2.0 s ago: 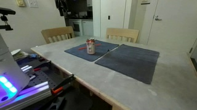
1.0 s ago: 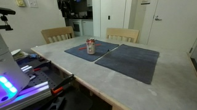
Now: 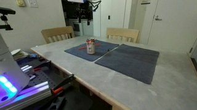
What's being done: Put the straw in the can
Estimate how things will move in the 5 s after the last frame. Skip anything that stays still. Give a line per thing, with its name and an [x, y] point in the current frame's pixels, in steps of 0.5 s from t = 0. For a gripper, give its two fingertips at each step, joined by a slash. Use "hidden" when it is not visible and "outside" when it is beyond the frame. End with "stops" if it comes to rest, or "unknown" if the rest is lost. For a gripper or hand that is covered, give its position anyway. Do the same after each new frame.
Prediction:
gripper: [88, 25]/[80, 23] [88, 29]/[81, 27] [91, 34]/[85, 32] [90, 40]/[86, 37] [94, 42]/[91, 39] [96, 42]/[92, 39] [96, 42]/[93, 40] [96, 45]/[93, 43] [97, 47]/[94, 44] stops

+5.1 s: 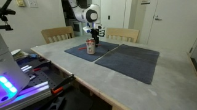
orange straw: [90, 47] [90, 47] [90, 47] [90, 47] [89, 46] [91, 44] [93, 42] [94, 38] [94, 33] [92, 26] [89, 19]
gripper: [97, 47]/[94, 44] [96, 47]/[94, 44] [96, 47]/[94, 45] [96, 46]/[95, 45] [96, 45]/[96, 45] [98, 43]/[97, 43] [100, 39]/[99, 39] [100, 36]/[100, 36] [100, 29]/[100, 29] [99, 20]/[98, 20] [93, 13]/[92, 13]

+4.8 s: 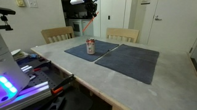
orange straw: [91, 22] [87, 16] [86, 12] [88, 11] [90, 10] [93, 13] [96, 17] [99, 21] stops
gripper: [95, 16]/[95, 16] [91, 8]/[90, 8] [90, 5]/[90, 5] [90, 6]/[90, 6] [92, 3]/[92, 3] [96, 3]/[96, 3] [100, 10]/[99, 10] [101, 13]/[101, 13] stops

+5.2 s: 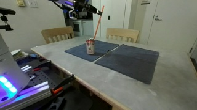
orange straw: [99, 22] [99, 21] [98, 22] [97, 23] [96, 24] [94, 29] [91, 36] [91, 40] stops
gripper: [101, 14]/[101, 14] [101, 13]/[101, 13] [100, 14]/[100, 14] [99, 15]/[99, 15] [99, 16]/[99, 16] [98, 17]/[98, 17] [97, 18]/[97, 18] [97, 17]/[96, 18] [96, 15]/[95, 17] [96, 11]/[94, 13] [91, 16]/[86, 17]

